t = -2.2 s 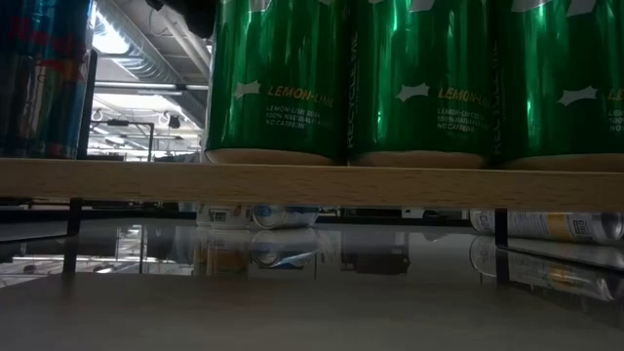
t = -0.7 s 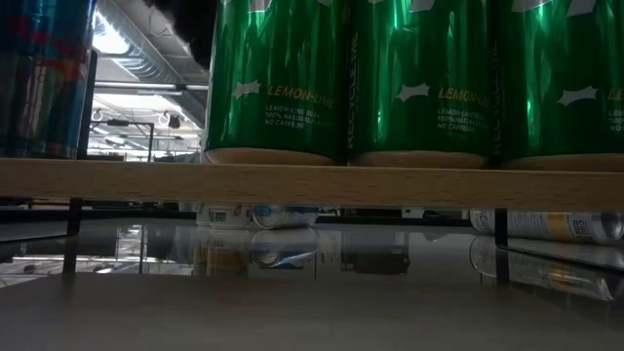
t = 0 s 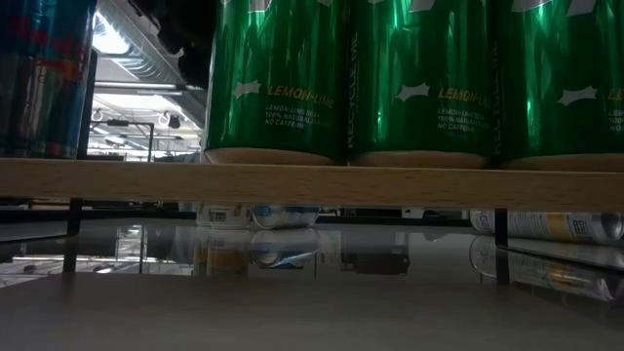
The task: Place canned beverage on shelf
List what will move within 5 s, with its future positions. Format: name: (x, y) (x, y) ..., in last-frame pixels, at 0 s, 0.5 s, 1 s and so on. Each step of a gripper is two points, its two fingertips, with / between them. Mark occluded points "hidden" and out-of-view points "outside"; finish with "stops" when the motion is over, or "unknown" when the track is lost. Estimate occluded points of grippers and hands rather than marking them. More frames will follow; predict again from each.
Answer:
black robot gripper: (203, 88)/(273, 83) (210, 95)/(275, 90) (210, 88)/(275, 83) (212, 77)/(277, 75) (214, 72)/(278, 71) (213, 90)/(276, 84) (211, 108)/(274, 97) (210, 123)/(273, 109) (212, 130)/(273, 117) (213, 138)/(273, 127) (215, 148)/(273, 139)

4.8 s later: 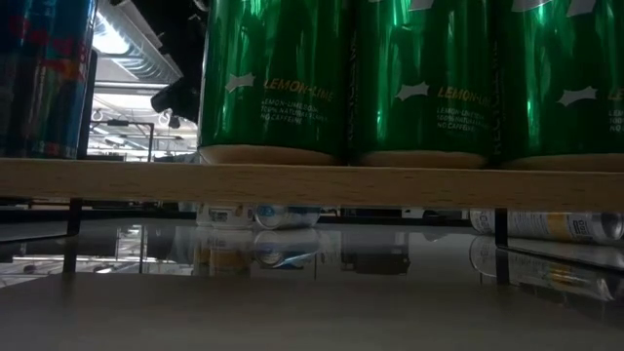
silver pineapple-print can: (232, 175) (235, 175) (239, 175) (252, 174) (265, 173) (275, 173) stops
blue and silver can: (288, 212) (291, 212) (293, 212) (297, 212) (301, 212) (303, 213) (300, 213) (300, 213) (302, 213) stops
black robot gripper: (215, 142)/(273, 135) (216, 156)/(273, 146) (218, 156)/(275, 148) (230, 149)/(284, 144) (241, 142)/(293, 140) (250, 137)/(300, 137) (250, 137)/(300, 137) (250, 136)/(301, 136) stops

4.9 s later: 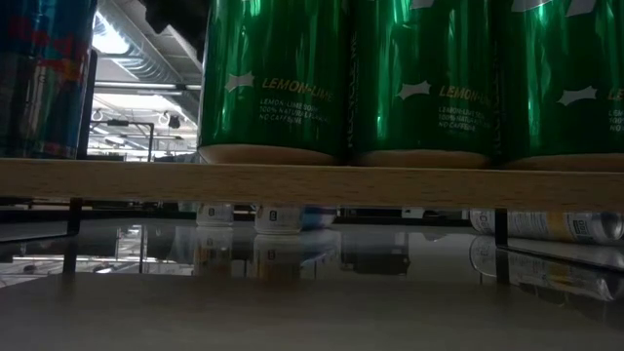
silver pineapple-print can: (279, 174) (279, 174) (279, 174) (279, 174) (279, 174) (279, 174) (273, 165) (246, 123) (219, 81) (168, 39) (134, 35)
black robot gripper: (253, 135)/(304, 135) (249, 132)/(310, 132) (249, 129)/(310, 129) (249, 132)/(310, 132) (249, 135)/(309, 135) (252, 135)/(307, 135) (248, 126)/(300, 126) (218, 81)/(276, 81) (188, 37)/(253, 37) outside outside

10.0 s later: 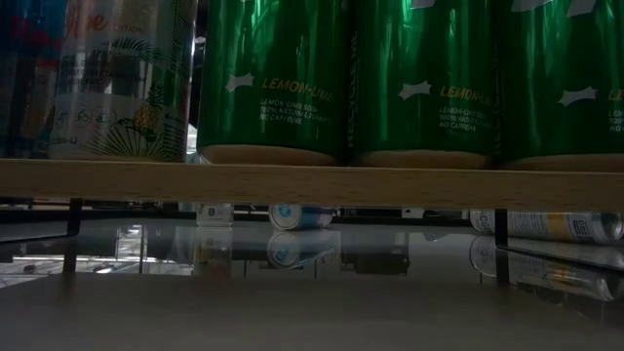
silver slim can: (215, 176) (215, 176) (215, 176) hidden hidden (164, 59) (170, 59) stops

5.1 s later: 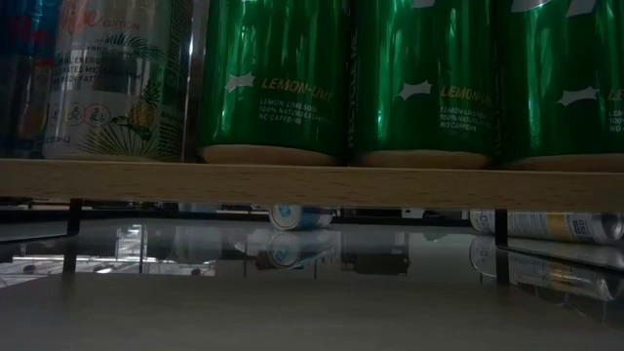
white can with yellow band: (546, 222) (546, 222) (546, 222) (546, 222) (546, 222) (546, 222) (546, 222) (546, 222) (546, 222) (544, 222) (528, 218)

